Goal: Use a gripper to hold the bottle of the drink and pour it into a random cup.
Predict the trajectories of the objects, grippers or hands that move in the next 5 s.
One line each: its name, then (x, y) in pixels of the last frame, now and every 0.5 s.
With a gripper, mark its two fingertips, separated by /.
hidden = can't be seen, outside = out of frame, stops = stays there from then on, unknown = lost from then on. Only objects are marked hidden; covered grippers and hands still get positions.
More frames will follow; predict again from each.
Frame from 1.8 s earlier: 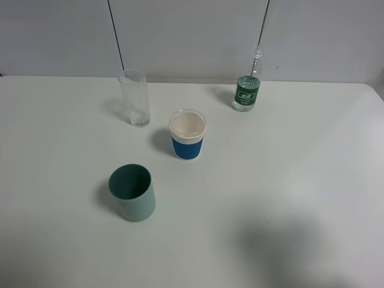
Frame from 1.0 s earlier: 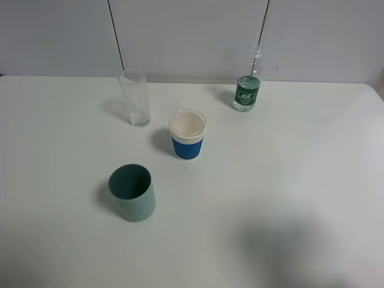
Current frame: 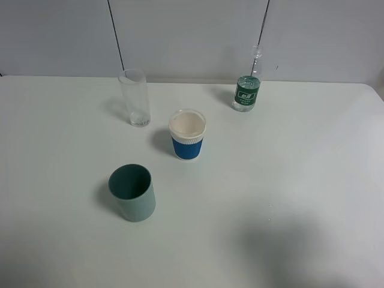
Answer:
black robot gripper: outside outside outside outside outside outside (308, 129)/(320, 116) (289, 124)/(302, 114) (270, 120)/(284, 111) (255, 113)/(270, 104) (244, 103)/(262, 93)

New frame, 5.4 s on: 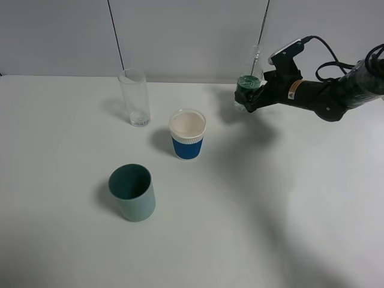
clear plastic bottle with green label: (248, 82) (245, 82) (238, 80) (236, 73) (247, 54) (253, 56) (257, 62) (254, 70) (244, 68) (238, 71) (233, 74)
black robot gripper: (236, 96)/(255, 83) (228, 93)/(245, 81) (224, 89)/(238, 79) (221, 82)/(236, 73) (229, 65)/(247, 54) (235, 69)/(252, 56) (240, 76)/(255, 61) (238, 86)/(251, 69) (230, 83)/(242, 64) (228, 87)/(237, 63) (226, 92)/(233, 62)

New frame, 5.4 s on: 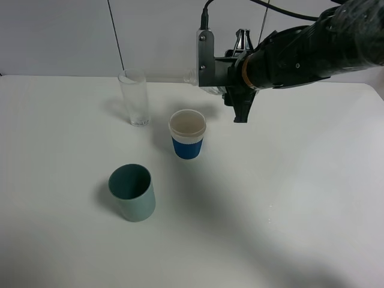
black robot gripper: (224, 96)/(229, 62) (227, 96)/(227, 61) (230, 95)/(227, 61) (233, 95)/(226, 61) (234, 94)/(224, 60) (233, 93)/(221, 59) (231, 92)/(219, 57) (232, 91)/(217, 57) stops

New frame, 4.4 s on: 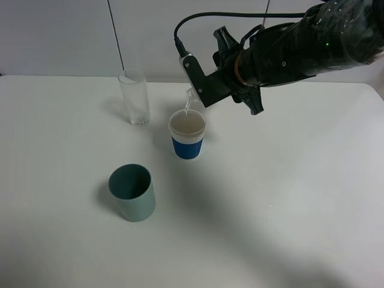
clear plastic bottle with green label: (227, 71) (227, 71) (227, 71) (227, 70) (228, 70) (228, 70) (229, 69) (229, 69) (230, 68) (230, 62) (226, 63)
black robot gripper: (234, 90)/(216, 58) (234, 90)/(215, 58) (235, 89)/(215, 58) (237, 88)/(215, 59) (238, 88)/(215, 59) (239, 87)/(216, 59) (240, 86)/(216, 58) (241, 85)/(216, 58) (242, 84)/(217, 57) (241, 79)/(217, 51) (237, 80)/(212, 52)

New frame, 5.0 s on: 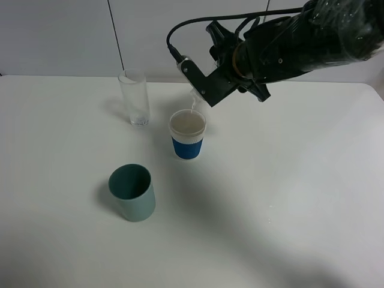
clear plastic bottle with green label: (226, 63) (226, 63) (226, 63) (226, 63) (226, 62) (221, 62) (223, 55) (234, 39) (244, 55) (254, 73) (259, 81)
black robot gripper: (237, 80)/(212, 52) (238, 79)/(212, 52) (238, 78)/(211, 52) (239, 77)/(210, 53) (239, 75)/(209, 52) (231, 80)/(207, 49) (219, 78)/(223, 41) (217, 56)/(231, 33) (226, 71)/(243, 52) (236, 87)/(256, 73) (240, 93)/(260, 81)

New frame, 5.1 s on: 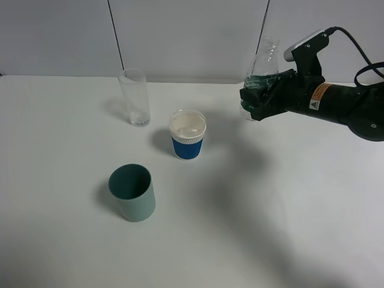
clear plastic bottle with green label: (259, 82) (252, 95) (251, 104) (251, 109) (251, 111) stops
black robot gripper: (241, 94)/(260, 82) (234, 106)/(253, 94) (234, 113)/(253, 102) (235, 117)/(254, 106) (232, 119)/(254, 105) (225, 121)/(255, 102) (228, 95)/(263, 70) (256, 47)/(296, 22) outside outside outside

